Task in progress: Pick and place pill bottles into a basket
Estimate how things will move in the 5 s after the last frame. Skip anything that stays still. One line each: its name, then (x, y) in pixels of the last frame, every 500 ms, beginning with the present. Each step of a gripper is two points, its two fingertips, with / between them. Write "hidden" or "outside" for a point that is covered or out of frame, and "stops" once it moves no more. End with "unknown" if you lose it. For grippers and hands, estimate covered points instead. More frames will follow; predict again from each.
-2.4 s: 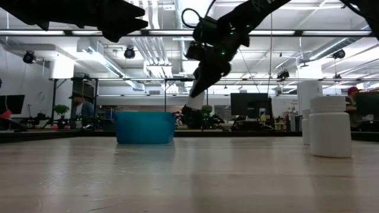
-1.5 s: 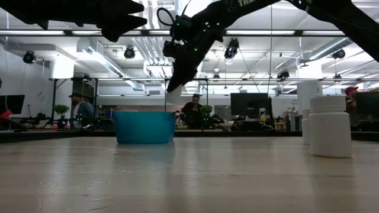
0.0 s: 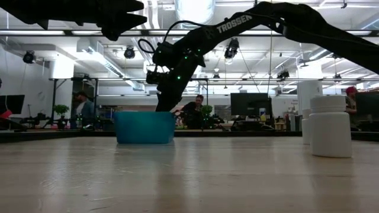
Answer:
robot's left gripper: (144, 18)/(141, 6) (144, 18)/(141, 6) (144, 18)/(141, 6) (144, 18)/(141, 5) (144, 17)/(141, 5) (144, 17)/(141, 5) (144, 17)/(141, 5) (144, 17)/(141, 5) (136, 14)/(131, 2) (127, 10)/outside (130, 9)/outside
robot's right gripper: (154, 119)/(155, 120) (154, 119)/(156, 120) (152, 118)/(155, 119) (152, 117)/(155, 118) (152, 117)/(156, 117) (154, 99)/(157, 101) (170, 88)/(168, 97) (179, 86)/(174, 97) (192, 85)/(183, 95) (224, 57)/(213, 68) (277, 80)/(259, 83)

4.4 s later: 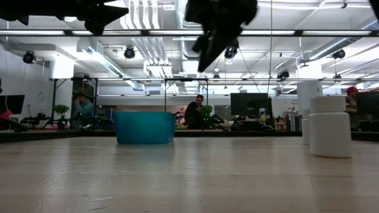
white pill bottle: (314, 127) (314, 127) (314, 127) (314, 127) (314, 127) (314, 127) (316, 127) (314, 127) (301, 121) (269, 104) (227, 94)
robot's left gripper: (126, 9)/outside (130, 9)/outside (132, 12)/outside stops
robot's right gripper: (209, 61)/(200, 71) (269, 74)/(252, 79) (293, 99)/(274, 100) (310, 116)/(289, 116) (317, 121)/(295, 121) (321, 124)/(300, 123) (320, 124)/(304, 124) (315, 125)/(304, 125) (301, 118)/(291, 118) (267, 98)/(260, 99) (225, 87)/(220, 89)

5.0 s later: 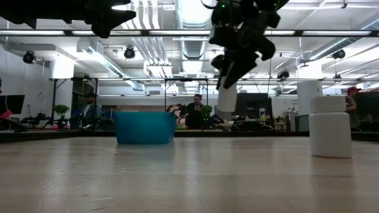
white pill bottle: (227, 94) (201, 86) (187, 74) (168, 76) (164, 92) (160, 102) (158, 101) hidden hidden hidden hidden
robot's left gripper: (134, 13)/(129, 1) (133, 11)/outside (133, 9)/outside (134, 10)/outside (135, 8)/outside (136, 9)/outside (138, 12)/outside (140, 14)/outside stops
robot's right gripper: (225, 87)/(220, 89) (198, 78)/(195, 80) (185, 63)/(182, 66) (165, 64)/(165, 68) (158, 91)/(159, 93) (155, 94)/(155, 95) (153, 98)/(154, 100) (155, 109)/(155, 109) (153, 114)/(154, 113) stops

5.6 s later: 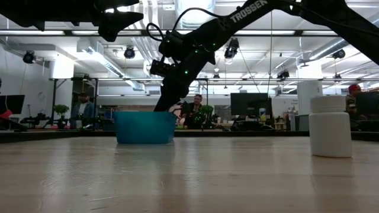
robot's left gripper: (141, 15)/(137, 1) (141, 14)/(137, 0) (140, 12)/outside (139, 11)/outside (138, 10)/outside (136, 7)/outside (132, 8)/outside stops
robot's right gripper: (153, 114)/(154, 114) (153, 107)/(153, 107) (152, 98)/(150, 101) (169, 92)/(164, 97) (181, 93)/(174, 99) (189, 99)/(183, 106) (199, 102)/(193, 109) (233, 71)/(223, 79) (281, 69)/(258, 79) (310, 84)/(280, 91) (334, 98)/(298, 102)

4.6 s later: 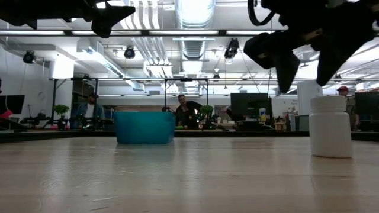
white pill bottle: (330, 127) (330, 127) (330, 127) (328, 127) (326, 127) (320, 127) (282, 121) (231, 94) (197, 66) (175, 58) (162, 80)
robot's left gripper: (133, 8)/outside (133, 9)/outside (134, 10)/outside (134, 10)/outside (134, 11)/outside (134, 11)/outside (134, 11)/outside (134, 11)/outside (134, 11)/outside (131, 1)/outside (131, 1)/outside
robot's right gripper: (318, 84)/(286, 92) (331, 102)/(296, 104) (337, 108)/(301, 110) (342, 111)/(306, 112) (340, 115)/(306, 115) (333, 116)/(310, 116) (288, 114)/(273, 114) (238, 99)/(230, 98) (191, 44)/(188, 47) (176, 45)/(176, 48) (162, 75)/(164, 77)

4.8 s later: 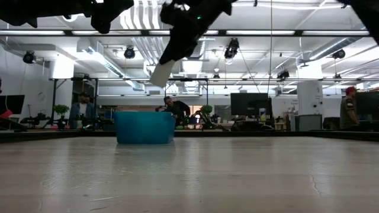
white pill bottle: (162, 72) (162, 93) (160, 106) (158, 109) hidden hidden hidden hidden hidden hidden hidden
robot's left gripper: (132, 2)/outside (131, 1)/outside (132, 2)/outside (132, 3)/outside (133, 3)/outside (133, 4)/outside (133, 4)/outside (133, 3)/outside (128, 4)/outside (121, 1)/outside outside
robot's right gripper: (162, 61)/(163, 64) (160, 84)/(162, 85) (155, 96)/(156, 98) (155, 103)/(156, 104) (156, 114)/(157, 114) (154, 113)/(154, 113) (154, 113)/(155, 113) (154, 110)/(154, 110) (145, 64)/(141, 73) outside/(139, 2) outside

